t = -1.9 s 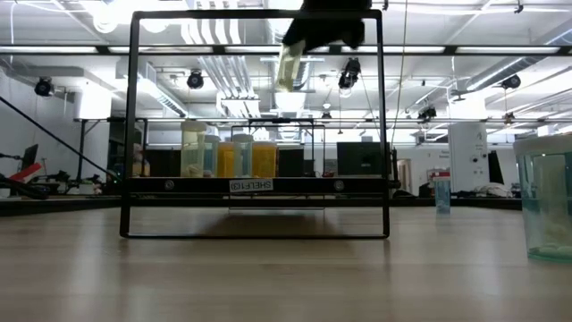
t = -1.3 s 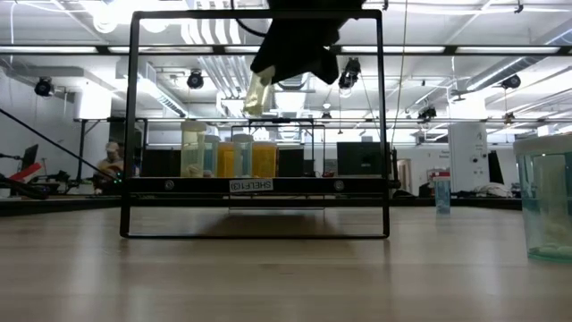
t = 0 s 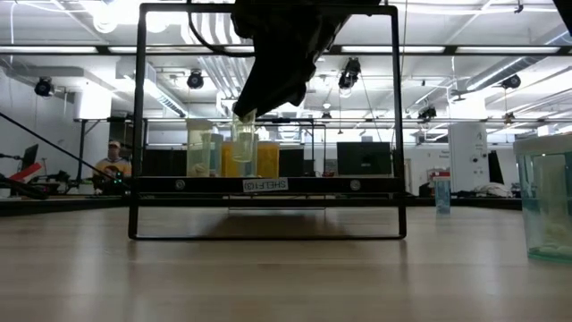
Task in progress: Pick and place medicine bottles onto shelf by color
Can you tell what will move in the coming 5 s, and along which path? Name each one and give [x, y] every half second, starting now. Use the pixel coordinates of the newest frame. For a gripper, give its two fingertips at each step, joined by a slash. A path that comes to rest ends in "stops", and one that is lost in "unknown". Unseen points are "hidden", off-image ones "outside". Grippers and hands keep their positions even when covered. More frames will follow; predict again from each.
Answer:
large yellow medicine bottle: [243, 133] [282, 95] [279, 97] [253, 113] [245, 133] [248, 144] [251, 151] [251, 149] [248, 147] [242, 148] [242, 148]
robot's right gripper: [239, 114]/[242, 120] [278, 76]/[275, 82] [279, 82]/[272, 88] [253, 94]/[246, 99] [244, 115]/[238, 119] [249, 131]/[243, 135] [246, 129]/[238, 134] [244, 127]/[238, 131] [240, 123]/[234, 125] [233, 125]/[227, 124] [235, 129]/[228, 127]

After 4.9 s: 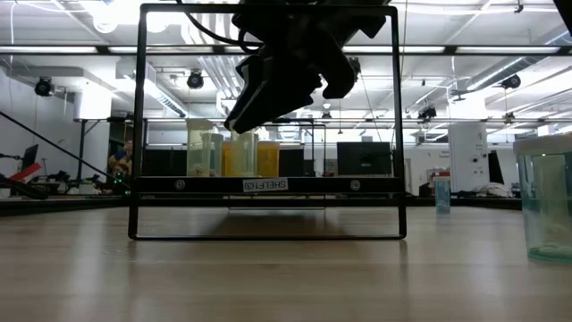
large yellow medicine bottle: [242, 148] [242, 148] [245, 85] [243, 138] [238, 148] stops
small yellow medicine bottle: hidden hidden hidden hidden [184, 203] [168, 207] [166, 208] [164, 209] [150, 208] [144, 207] [154, 180]
black-framed shelf: [268, 146] [268, 146] [273, 91] [269, 127] [266, 134] stops
large yellow medicine bottle: [199, 148] [199, 148] [199, 85] [189, 137] [182, 137] stops
robot's left gripper: outside outside outside outside outside outside [169, 139]/[165, 140] [174, 194]/[163, 201] [176, 207]/[168, 212] [161, 171]/[159, 175] [144, 205]/[140, 212]
robot's right gripper: [235, 129]/[228, 127] [230, 115]/[223, 115] [232, 45]/[227, 50] [222, 81]/[218, 82] [234, 40]/[232, 41] [284, 33]/[282, 37] [302, 29]/[299, 35] [303, 34]/[301, 41] [301, 29]/[300, 37] [304, 30]/[302, 38] [306, 32]/[304, 40]

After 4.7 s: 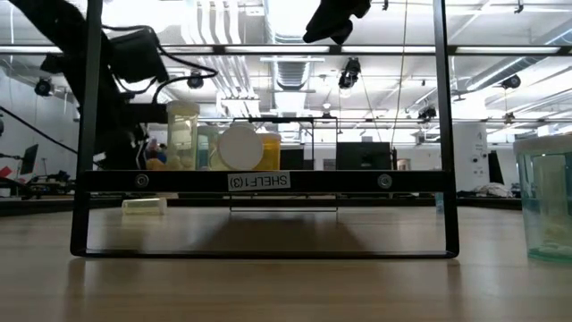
small yellow medicine bottle: [144, 207] [160, 162] [177, 117] [193, 72] [202, 60] [211, 49] [220, 58] [243, 90] [248, 129] [247, 138] [244, 139]
robot's left gripper: [150, 184]/[146, 191] [141, 213]/[138, 218] [163, 175]/[163, 176] [196, 75]/[196, 74] [215, 48]/[215, 47] [215, 46]/[216, 44] [214, 52]/[215, 49] [210, 60]/[210, 58] stops
robot's right gripper: [307, 32]/[304, 40] [307, 32]/[304, 40] [290, 33]/[289, 40] [237, 26]/[242, 37] [209, 24]/[219, 39] [212, 29]/[216, 35] [216, 42]/[220, 48] [236, 73]/[240, 79] [243, 114]/[247, 117] [235, 135]/[239, 138] [241, 138]/[244, 141]

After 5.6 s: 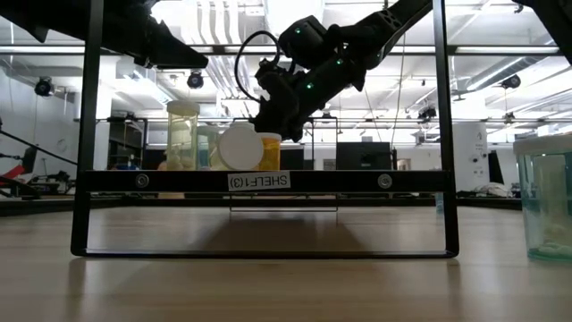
robot's left gripper: [207, 62]/[208, 60] [207, 62]/[208, 60] [207, 62]/[208, 60] [207, 63]/[208, 61] [220, 44]/[220, 40] [253, 101]/[253, 101] [252, 140]/[252, 140] [246, 142]/[246, 142] [255, 130]/[255, 130] [254, 141]/[254, 141] [243, 144]/[243, 144]
robot's right gripper: [243, 143]/[247, 146] [244, 123]/[249, 128] [276, 146]/[277, 146] [268, 150]/[268, 150] [285, 111]/[285, 111] [325, 57]/[325, 57] [335, 64]/[335, 64] stops

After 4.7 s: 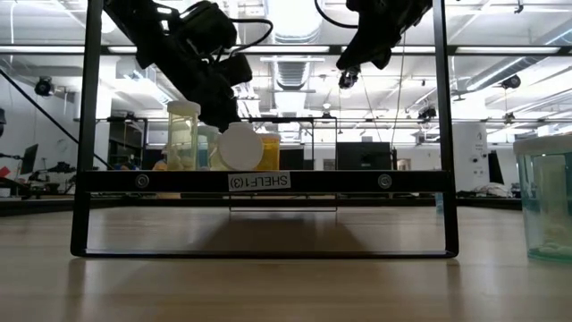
robot's left gripper: [252, 144]/[252, 144] [238, 143]/[238, 143] [238, 132]/[238, 132] [242, 33]/[242, 33] outside outside outside outside outside outside outside
robot's right gripper: [337, 67]/[337, 67] [337, 68]/[337, 68] [337, 68]/[337, 68] [329, 33]/[329, 33] outside outside/[302, 3] [288, 40]/[256, 40] [278, 66]/[241, 63] [267, 87]/[230, 78] [266, 89]/[227, 79] [258, 91]/[220, 81]

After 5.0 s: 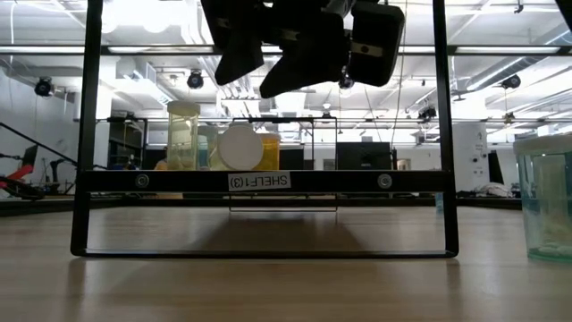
large yellow medicine bottle: [237, 148] [237, 148] [232, 148] [230, 148] [230, 148] [232, 148] [217, 148] [209, 150] [204, 151] [205, 150] [206, 145]
robot's right gripper: [258, 91]/[220, 81] [262, 157]/[223, 146] [261, 158]/[222, 148] [252, 142]/[212, 133] [255, 149]/[215, 140] [271, 174]/[235, 167] [246, 153]/[212, 145] [254, 177]/[216, 170] [247, 163]/[213, 161] [246, 160]/[214, 159] [238, 154]/[221, 154]

